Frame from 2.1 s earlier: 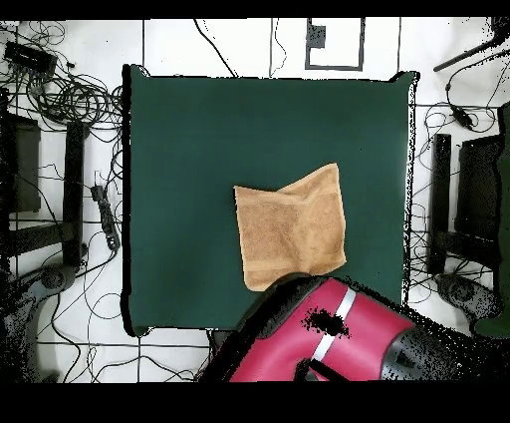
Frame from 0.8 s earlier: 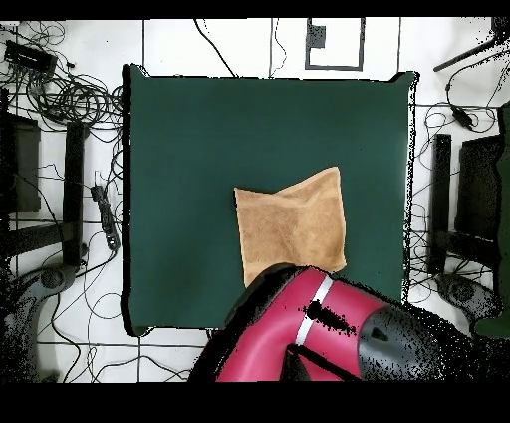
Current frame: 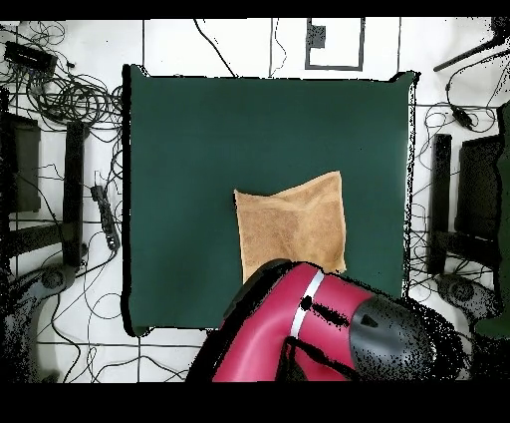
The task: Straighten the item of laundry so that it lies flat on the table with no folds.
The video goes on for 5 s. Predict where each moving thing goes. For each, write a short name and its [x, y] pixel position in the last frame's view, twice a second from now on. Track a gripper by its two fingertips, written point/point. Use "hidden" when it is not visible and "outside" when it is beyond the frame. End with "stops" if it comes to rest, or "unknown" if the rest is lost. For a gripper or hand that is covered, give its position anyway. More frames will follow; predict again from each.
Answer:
tan towel: [293, 239] [293, 239] [294, 239] [294, 239] [293, 245] [291, 254] stops
gripper: [299, 286]/[299, 286] [299, 286]/[299, 286] [298, 287]/[301, 286] [296, 288]/[310, 288] [296, 288]/[310, 288] [290, 312]/[304, 312] [293, 313]/[308, 313] [288, 296]/[302, 296] [287, 278]/[301, 277] [292, 267]/[307, 266] [295, 252]/[310, 252]

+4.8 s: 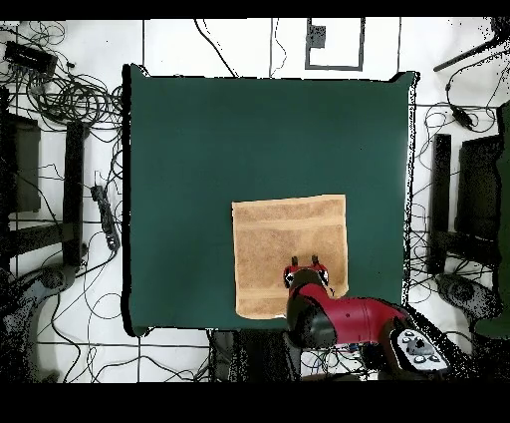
gripper: [295, 259]/[310, 259] [299, 241]/[314, 240] [300, 236]/[315, 235] [301, 235]/[315, 235] stops

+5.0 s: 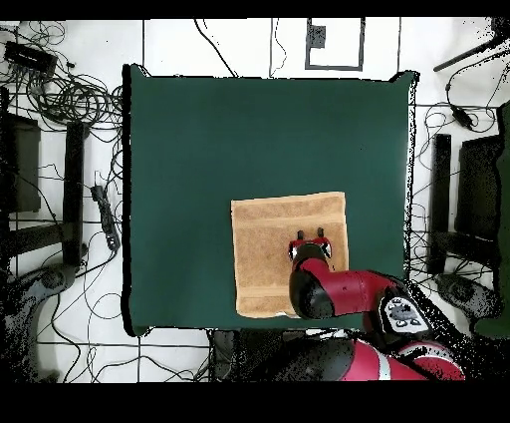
gripper: [301, 232]/[316, 231] [301, 232]/[316, 231] [301, 232]/[316, 230] [301, 232]/[316, 230] [301, 232]/[316, 231] [301, 232]/[315, 231] [301, 235]/[315, 235] [297, 244]/[312, 246] [285, 253]/[299, 254] [280, 255]/[295, 257] [269, 272]/[283, 274]

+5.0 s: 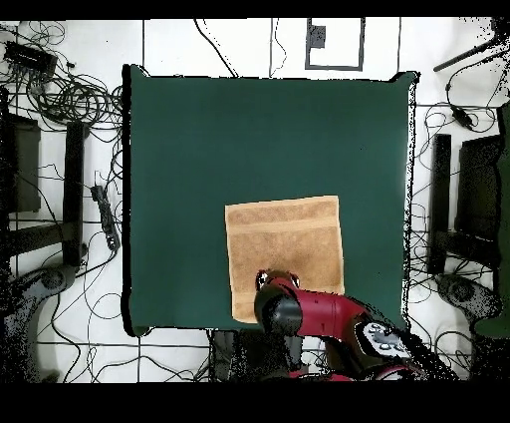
gripper: [270, 271]/[284, 273] [260, 285]/[275, 288] [255, 288]/[269, 290] [255, 288]/[269, 290] [255, 288]/[269, 290] [255, 288]/[269, 290] [255, 288]/[269, 290] [255, 288]/[269, 290] [255, 288]/[269, 290] [254, 287]/[269, 289] [254, 281]/[268, 282]

